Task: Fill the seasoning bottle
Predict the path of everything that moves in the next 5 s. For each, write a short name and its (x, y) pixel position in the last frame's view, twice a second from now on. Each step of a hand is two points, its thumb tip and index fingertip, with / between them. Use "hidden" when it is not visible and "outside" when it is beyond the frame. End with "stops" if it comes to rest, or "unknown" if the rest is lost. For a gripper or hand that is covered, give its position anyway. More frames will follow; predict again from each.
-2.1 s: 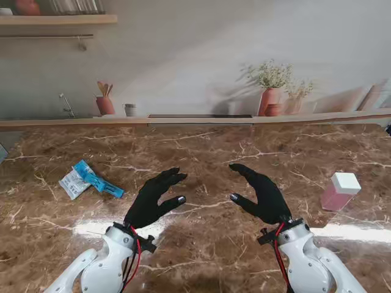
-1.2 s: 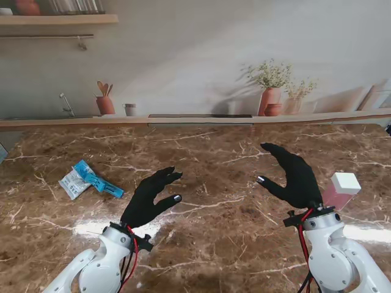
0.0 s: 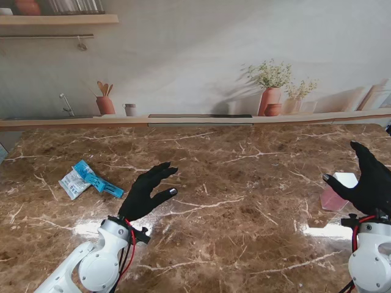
clear square bottle with pink contents: (338, 194) (338, 194) (338, 194) (337, 194) (336, 191) (330, 185) (320, 178) (310, 173) (304, 170) (303, 170) (300, 172)
white square bottle cap: (346, 183) (346, 183) (346, 183) (345, 183) (343, 180) (337, 174) (325, 167) (316, 162) (310, 158) (309, 158) (306, 160)
right black-gloved robot hand: (324, 177)/(351, 143) (331, 184)/(374, 153) (333, 195)/(374, 174) (324, 199)/(359, 183) (318, 189)/(355, 178) (313, 183)/(349, 176) (302, 178)/(335, 174) (294, 170)/(326, 160) (291, 170)/(320, 161) (290, 175)/(318, 162) (289, 174)/(316, 162)

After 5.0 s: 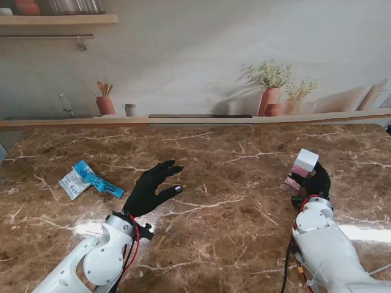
clear square bottle with pink contents: (300, 172) (298, 171) (293, 170) (277, 171) (252, 178) (227, 190) (211, 197) (208, 199) stops
white square bottle cap: (306, 160) (304, 159) (298, 157) (279, 156) (251, 161) (223, 172) (204, 179) (201, 181) stops
left black-gloved robot hand: (181, 189)/(183, 167) (181, 189)/(184, 169) (180, 187)/(182, 167) (180, 185)/(182, 165) (181, 186)/(192, 167) (182, 189)/(209, 171) (184, 190)/(218, 174) (187, 190)/(216, 175) (191, 191)/(215, 175) (188, 181)/(220, 179) (188, 194)/(216, 176)
right black-gloved robot hand: (289, 174)/(316, 162) (286, 174)/(312, 163) (281, 173)/(307, 162) (265, 176)/(289, 159) (241, 186)/(262, 163) (217, 199)/(233, 170) (201, 208)/(216, 176) (198, 209)/(213, 177) stops

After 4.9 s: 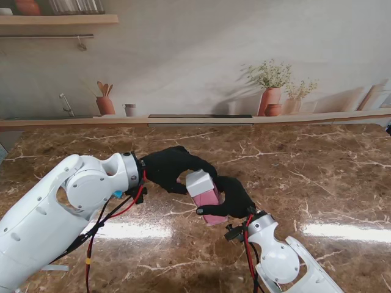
white square bottle cap: (199, 183) (198, 184) (193, 188) (195, 187) (196, 186) (194, 188) (197, 185) stops
left black-gloved robot hand: (187, 192)/(216, 176) (192, 203)/(213, 178) (197, 199)/(211, 183) (184, 202)/(215, 180) (189, 204)/(212, 179) (203, 193)/(210, 177) (197, 176)/(209, 164) (179, 177)/(216, 171) (183, 183)/(215, 183) (194, 187)/(207, 174) (183, 178)/(209, 162)

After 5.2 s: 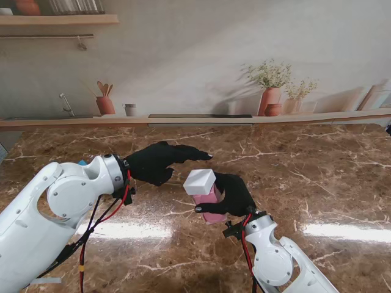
left black-gloved robot hand: (173, 170)/(211, 156) (184, 183)/(216, 173) (193, 190)/(205, 165) (183, 179)/(210, 157) (184, 188)/(211, 169) (187, 195)/(210, 177) (195, 195)/(202, 169) (202, 191)/(196, 165) (202, 184)/(197, 164) (192, 179)/(205, 158) (182, 181)/(213, 162)

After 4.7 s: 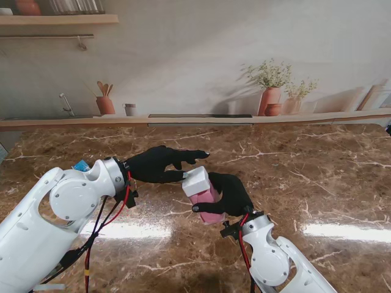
clear square bottle with pink contents: (205, 200) (205, 200) (205, 200) (204, 200) (204, 201) (201, 196) (198, 190) (196, 185) (196, 182) stops
white square bottle cap: (195, 181) (195, 183) (195, 181) (195, 180) (195, 179) (181, 184) (167, 189) (158, 194) (154, 199) (149, 207) (140, 217)
left black-gloved robot hand: (186, 175)/(208, 154) (179, 186)/(216, 168) (185, 189)/(211, 167) (190, 192)/(206, 167) (195, 195)/(201, 167) (182, 200)/(186, 172) (168, 205)/(172, 177) (159, 210)/(162, 182) (155, 215)/(158, 186) (150, 222)/(152, 194) (141, 232)/(144, 204)
right black-gloved robot hand: (193, 209)/(208, 173) (193, 209)/(208, 174) (193, 209)/(208, 174) (192, 210)/(208, 174) (192, 210)/(208, 173) (190, 204)/(205, 170) (188, 198)/(202, 167) (187, 192)/(200, 163) (188, 189)/(199, 161) (191, 189)/(195, 163) (193, 189)/(190, 163)

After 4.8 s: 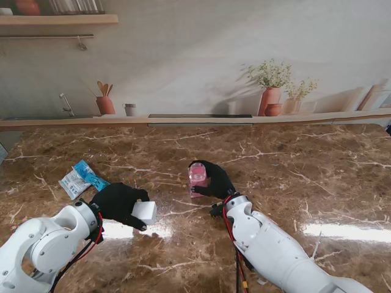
white square bottle cap: (144, 213) (135, 222) (125, 231) (119, 233) stops
left black-gloved robot hand: (145, 228)/(148, 201) (135, 238)/(138, 209) (126, 247)/(128, 218) (121, 248)/(122, 220) (120, 248)/(118, 221) (118, 229)/(114, 205) (104, 203)/(94, 180) (94, 188)/(79, 169) (92, 179)/(75, 166) (94, 179)/(75, 163) (91, 177)/(69, 164)
right black-gloved robot hand: (192, 189)/(189, 165) (194, 189)/(191, 161) (195, 189)/(193, 158) (198, 188)/(196, 156) (201, 187)/(199, 155) (204, 187)/(203, 155) (212, 190)/(211, 156) (215, 194)/(213, 160) (214, 197)/(211, 164) (216, 200)/(213, 167) (216, 200)/(213, 167)

